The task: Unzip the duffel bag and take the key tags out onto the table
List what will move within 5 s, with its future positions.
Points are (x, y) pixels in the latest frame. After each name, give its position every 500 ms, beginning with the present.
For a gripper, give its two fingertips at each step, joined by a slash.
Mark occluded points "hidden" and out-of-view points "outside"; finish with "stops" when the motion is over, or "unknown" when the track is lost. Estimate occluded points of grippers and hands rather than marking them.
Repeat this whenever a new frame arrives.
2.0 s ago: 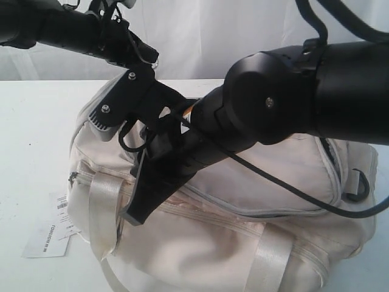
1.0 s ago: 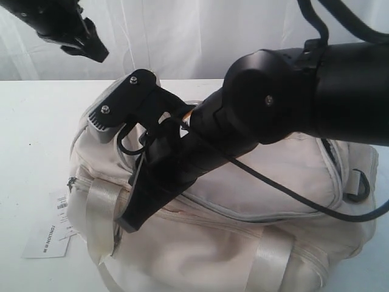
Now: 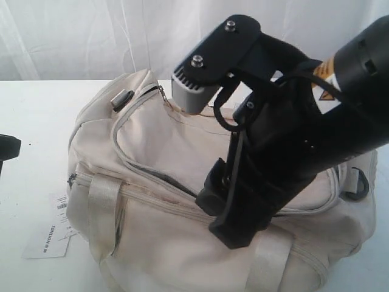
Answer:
robot's left gripper: (15, 146)/(18, 146) (59, 165)/(61, 167) (72, 174)/(74, 175) (69, 176)/(71, 178) stops
robot's right gripper: (202, 206)/(232, 159) (258, 228)/(280, 179) (271, 223)/(285, 171) (261, 214)/(268, 165) (261, 210)/(266, 180) (263, 197)/(263, 197) (246, 200)/(246, 199) (232, 212)/(239, 182) (229, 209)/(235, 188) (244, 151)/(244, 150) (262, 86)/(262, 86)

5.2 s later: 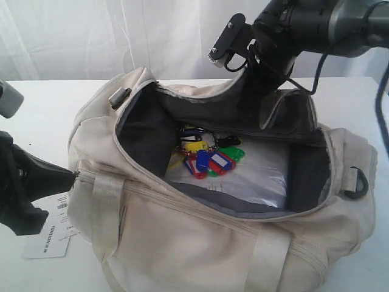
robot's right gripper: (263, 85)/(263, 84) (254, 90)/(267, 68) (290, 30)/(321, 7) (276, 56)/(287, 49) (247, 116)/(247, 116) (266, 182)/(266, 182) (220, 96)/(220, 96) (257, 148)/(257, 148) (236, 147)/(236, 147) (218, 90)/(218, 90) (213, 66)/(213, 66)

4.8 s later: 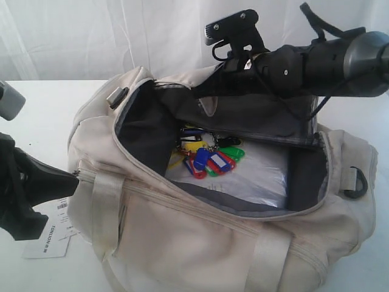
robot's left gripper: (73, 183)/(75, 184) (73, 183)/(75, 184) (75, 183)/(77, 184) (76, 183)/(78, 185) (77, 183)/(79, 185) (78, 184)/(80, 185) (79, 185)/(81, 186) (79, 185)/(81, 187) (80, 186)/(82, 187) (80, 187)/(82, 188) (99, 142)/(101, 143)
robot's right gripper: (216, 78)/(216, 78) (221, 58)/(221, 58) (223, 54)/(223, 54) (178, 123)/(178, 123) (192, 75)/(192, 75) (204, 91)/(204, 91) (190, 52)/(190, 52) (199, 64)/(199, 64) (178, 97)/(178, 97) (247, 61)/(247, 61) outside

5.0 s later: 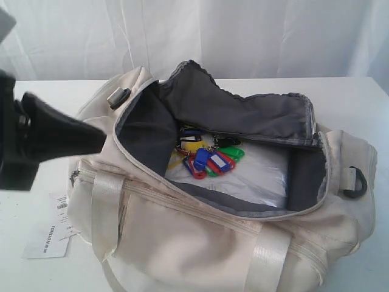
ring of colourful key tags: (206, 153) (206, 153) (206, 154) (206, 156) (202, 160) (200, 159) (181, 138) (151, 117) (86, 101) (40, 119) (15, 180)
robot's left gripper: (99, 142)/(101, 143) (174, 130)/(176, 132) (207, 135)/(218, 147) (203, 147)/(229, 173) (206, 165)/(217, 176) (201, 137)/(213, 149) (200, 99)/(214, 111) (153, 68)/(168, 83) (92, 23)/(109, 40) (12, 58)/(31, 79) outside

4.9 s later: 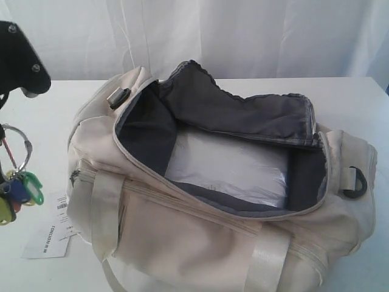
ring of colourful key tags: (13, 181) (19, 173) (33, 192) (46, 210) (40, 221) stops
robot's left gripper: outside (10, 126)/(29, 138) (46, 164)/(62, 174) (49, 169)/(70, 180) (23, 147)/(64, 162) (24, 157)/(31, 159) outside outside outside outside outside

